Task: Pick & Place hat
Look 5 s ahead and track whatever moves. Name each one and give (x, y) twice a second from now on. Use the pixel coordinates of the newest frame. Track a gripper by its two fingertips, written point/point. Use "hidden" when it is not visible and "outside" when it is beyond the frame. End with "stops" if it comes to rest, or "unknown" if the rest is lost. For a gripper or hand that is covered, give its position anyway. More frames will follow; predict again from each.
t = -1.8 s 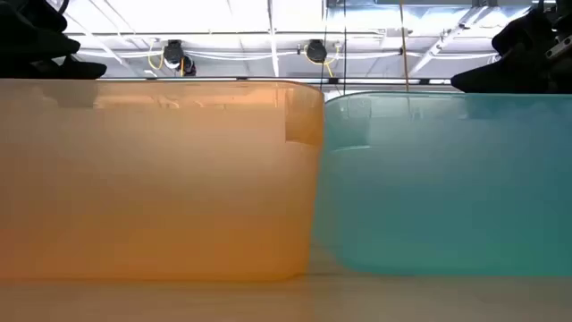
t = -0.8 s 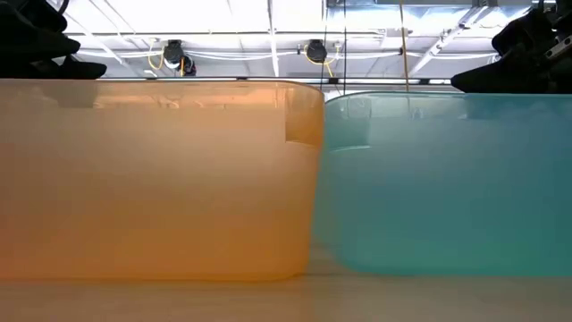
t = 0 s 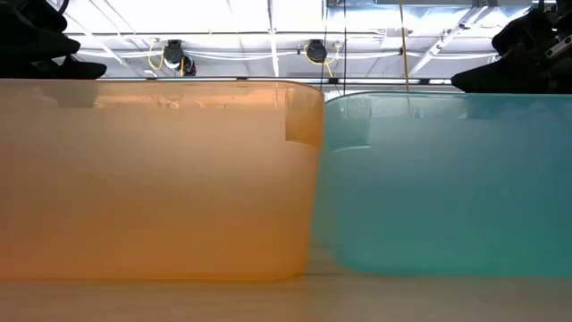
robot's right gripper: (447, 104)/(447, 104) (439, 107)/(439, 107) (440, 104)/(437, 108) (445, 71)/(432, 87) (433, 7)/(422, 30) outside outside outside outside outside/(371, 16) (374, 44)/(387, 54)

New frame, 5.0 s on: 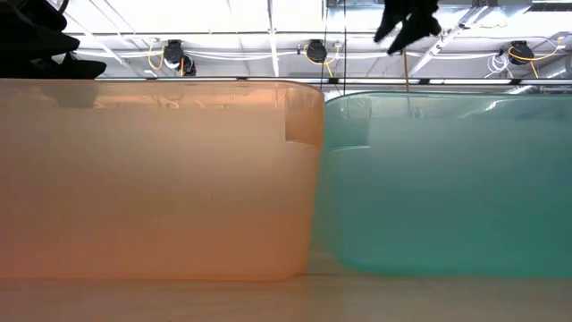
robot's right gripper: (374, 44)/(387, 54) (407, 92)/(416, 93) (413, 101)/(423, 104) (425, 134)/(432, 134) (440, 156)/(445, 152) (440, 172)/(444, 168) (439, 190)/(442, 185) (440, 203)/(443, 196) (440, 199)/(441, 197) (440, 198)/(440, 198) (450, 164)/(450, 164)

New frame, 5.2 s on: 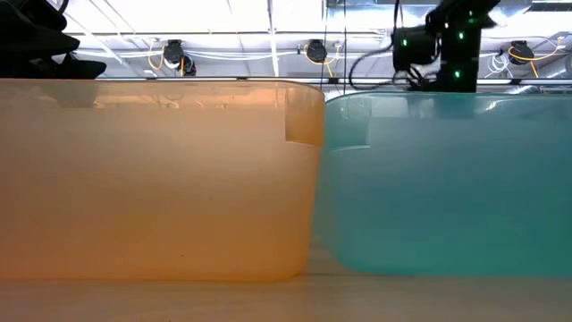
dark baseball cap: hidden hidden (422, 80) (411, 60) (395, 40) (377, 23) (359, 5) hidden (362, 2) (431, 12) (480, 52)
robot's right gripper: (447, 143)/(447, 143) (442, 85)/(442, 85) (433, 39)/(433, 39) (423, 7)/(423, 7) outside outside outside outside outside outside outside

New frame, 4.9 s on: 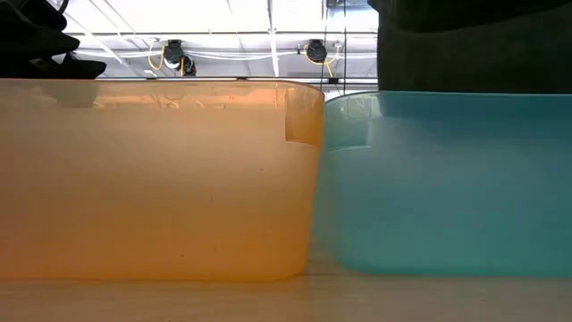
dark baseball cap: (483, 45) (469, 80) (442, 100) (442, 128) (445, 155) (452, 175) (457, 182) stops
robot's right gripper: outside outside outside outside (406, 101)/(406, 101) (396, 169)/(396, 169) (400, 174)/(395, 172) (397, 100)/(380, 105) (387, 13)/(371, 37) outside outside

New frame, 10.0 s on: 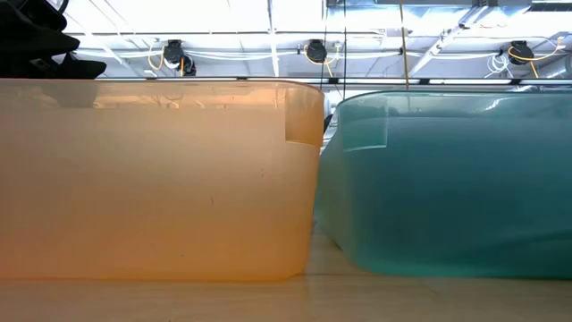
robot's left gripper: (104, 67)/(78, 46) (104, 67)/(78, 46) (104, 68)/(78, 46) (104, 68)/(78, 46) (104, 68)/(78, 46) (104, 67)/(78, 46) (104, 68)/(78, 46) (112, 71)/(90, 51) (115, 47)/(93, 23) outside outside

